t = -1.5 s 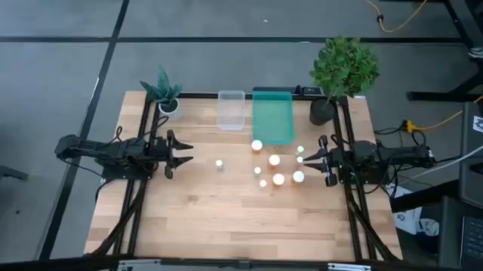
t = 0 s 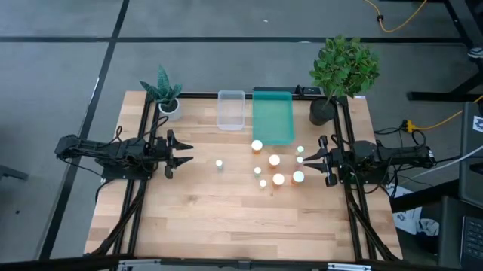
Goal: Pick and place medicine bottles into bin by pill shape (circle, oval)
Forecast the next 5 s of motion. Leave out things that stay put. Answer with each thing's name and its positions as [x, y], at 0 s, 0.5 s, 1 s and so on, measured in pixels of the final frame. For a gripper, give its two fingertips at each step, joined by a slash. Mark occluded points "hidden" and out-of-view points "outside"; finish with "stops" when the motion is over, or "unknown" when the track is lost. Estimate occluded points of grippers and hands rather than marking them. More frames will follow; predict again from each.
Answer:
robot's right gripper: [304, 164]/[303, 160] [304, 164]/[303, 160] [304, 164]/[303, 160] [304, 164]/[303, 160] [304, 164]/[303, 160] [305, 163]/[304, 159] [307, 146]/[308, 142] [307, 133]/[308, 129] [307, 134]/[309, 131] [305, 149]/[306, 145] [306, 155]/[313, 146]

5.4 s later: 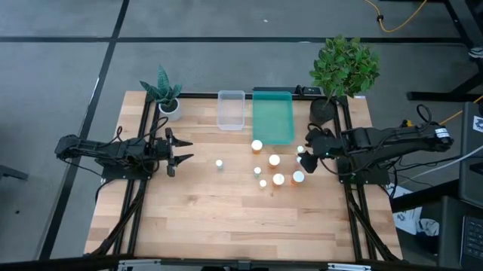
small green bottle with white cap: [300, 151] hidden hidden hidden hidden hidden hidden hidden hidden [272, 114] [265, 96]
robot's right gripper: [299, 155]/[306, 146] [298, 155]/[307, 148] [298, 152]/[308, 146] [297, 152]/[307, 146] [297, 152]/[307, 146] [296, 152]/[306, 146] [295, 154]/[304, 147] [298, 151]/[302, 148] [292, 142]/[296, 139] [273, 115]/[277, 112] [265, 102]/[268, 99]

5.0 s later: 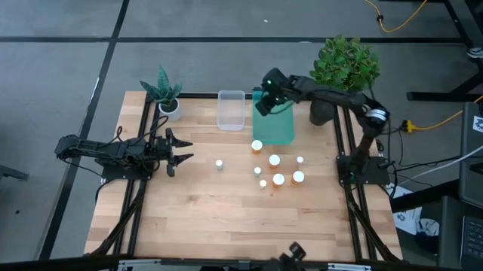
small green bottle with white cap: [265, 96] hidden hidden hidden [264, 107] stops
robot's right gripper: [265, 102]/[268, 99] [262, 105]/[265, 102] [262, 107]/[268, 102] [257, 107]/[264, 100] [243, 157]/[245, 145] [245, 170]/[244, 158] [243, 170]/[242, 157] [241, 171]/[238, 160] [228, 173]/[227, 162] [225, 171]/[225, 160] [217, 170]/[218, 159]

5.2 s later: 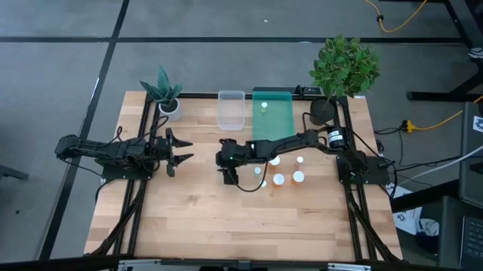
small grey-green bottle with white cap: hidden hidden hidden [247, 130] [275, 121] [278, 108] hidden hidden hidden [275, 107] [275, 107]
robot's right gripper: [218, 171]/[218, 160] [217, 168]/[218, 160] [219, 160]/[220, 155] [247, 132]/[248, 126] [273, 121]/[276, 117] [273, 108]/[277, 105] [272, 105]/[276, 102] [272, 105]/[277, 102] [274, 100]/[281, 95] [289, 126]/[296, 121] [310, 155]/[318, 150]

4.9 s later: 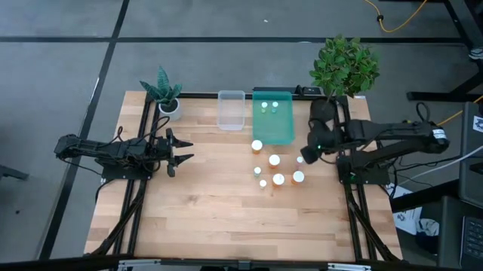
small pink bottle with white cap: [300, 162] [300, 162] [300, 162] hidden hidden hidden hidden hidden hidden hidden [286, 132]
robot's right gripper: [310, 151]/[318, 147] [312, 161]/[320, 155] [311, 172]/[319, 166] [300, 166]/[306, 160] [293, 162]/[299, 155] [293, 162]/[299, 155] [293, 162]/[299, 155] [294, 163]/[299, 156] [295, 161]/[299, 157] [290, 154]/[294, 150] [282, 125]/[286, 122]

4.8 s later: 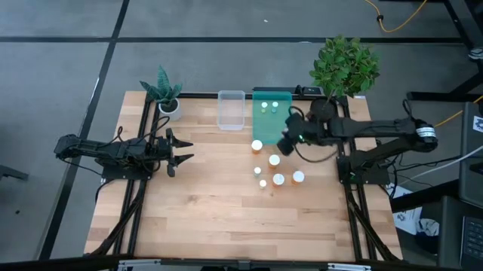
small pink bottle with white cap: [286, 132] hidden hidden [281, 118] stops
robot's right gripper: [283, 132]/[286, 128] [277, 116]/[281, 114] [276, 118]/[283, 114] [269, 110]/[278, 103] [262, 155]/[264, 144] [264, 180]/[264, 168] [261, 176]/[262, 165] [263, 175]/[263, 164] [258, 175]/[258, 164] stops

